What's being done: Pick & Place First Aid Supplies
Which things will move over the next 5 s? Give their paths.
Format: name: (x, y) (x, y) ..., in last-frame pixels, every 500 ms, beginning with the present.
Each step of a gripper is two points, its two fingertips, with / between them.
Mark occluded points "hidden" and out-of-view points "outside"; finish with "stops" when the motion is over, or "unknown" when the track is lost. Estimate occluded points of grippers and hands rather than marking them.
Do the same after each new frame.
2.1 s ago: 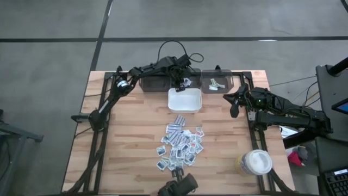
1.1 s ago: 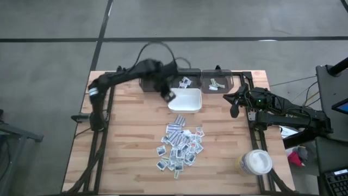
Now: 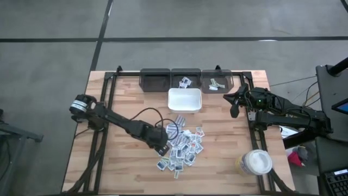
robot's left gripper: (161, 145)/(164, 148) (157, 146)/(159, 149) (156, 147)/(156, 147) (160, 145)/(160, 145) (175, 135)/(175, 135) (179, 130)/(179, 130) (177, 136)/(179, 140) (179, 136)/(179, 141) (177, 136)/(178, 141) stops

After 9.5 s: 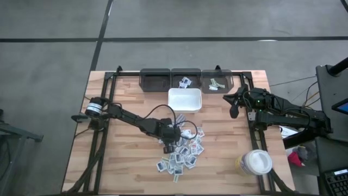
robot's left gripper: (175, 137)/(175, 138) (175, 136)/(175, 140) (175, 137)/(175, 141) (171, 137)/(171, 138) (172, 135)/(172, 135) (175, 134)/(175, 134) (186, 110)/(186, 110) (184, 71)/(184, 71) (187, 68)/(187, 68) (185, 74)/(185, 74) (183, 76)/(183, 76)

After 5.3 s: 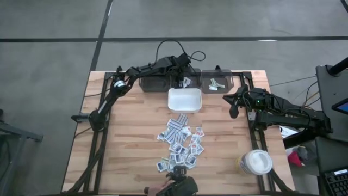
robot's left gripper: (182, 73)/(182, 76) (172, 82)/(173, 85) (166, 114)/(168, 117) (161, 132)/(163, 134) (159, 133)/(161, 135) (159, 133)/(162, 135) (157, 135)/(159, 136) (157, 134)/(157, 134) (156, 136)/(156, 136) (161, 142)/(161, 142) (159, 138)/(159, 138)

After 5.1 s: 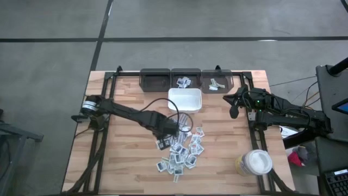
robot's left gripper: (164, 134)/(164, 134) (182, 92)/(182, 92) (184, 68)/(184, 68) (187, 70)/(187, 70) (186, 76)/(186, 76) (185, 75)/(187, 78) (173, 79)/(176, 82) (157, 100)/(161, 102) (161, 129)/(163, 132) (159, 135)/(162, 138) (162, 137)/(164, 140)

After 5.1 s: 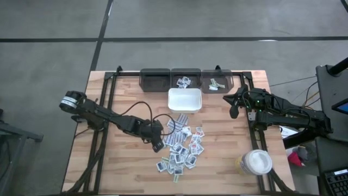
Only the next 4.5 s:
white and blue wipe packet: (160, 144) (160, 144) hidden hidden hidden hidden hidden hidden (184, 142) (192, 136)
robot's left gripper: (161, 137)/(163, 140) (160, 137)/(161, 141) (159, 137)/(160, 141) (161, 138)/(162, 142) (158, 140)/(159, 142) (159, 141)/(159, 141) (161, 139)/(161, 139) (171, 144)/(171, 144) (186, 140)/(186, 140) (192, 128)/(192, 128)

